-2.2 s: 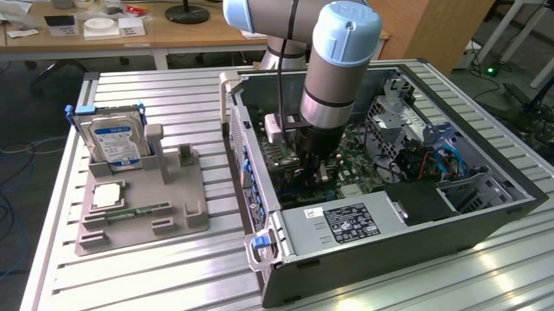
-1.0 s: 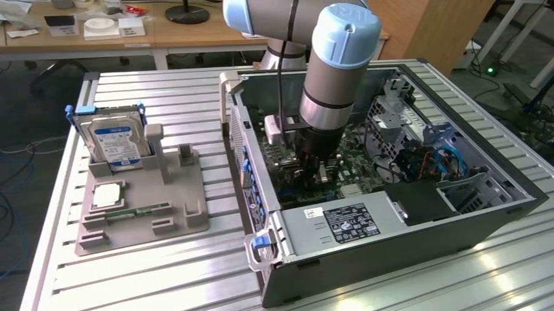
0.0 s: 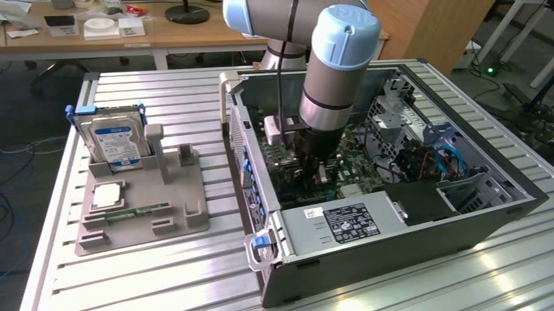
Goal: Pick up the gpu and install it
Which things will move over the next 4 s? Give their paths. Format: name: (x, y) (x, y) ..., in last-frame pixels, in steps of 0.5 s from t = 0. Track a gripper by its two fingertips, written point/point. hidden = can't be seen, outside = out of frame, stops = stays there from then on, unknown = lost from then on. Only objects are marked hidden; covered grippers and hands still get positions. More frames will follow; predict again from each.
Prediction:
gripper: (302, 180)/(305, 191) (303, 178)/(306, 189) (304, 174)/(308, 184) (306, 169)/(310, 180) (308, 165)/(312, 176) (309, 161)/(313, 172) (310, 161)/(314, 171) (311, 165)/(312, 167) (312, 166)/(312, 166)

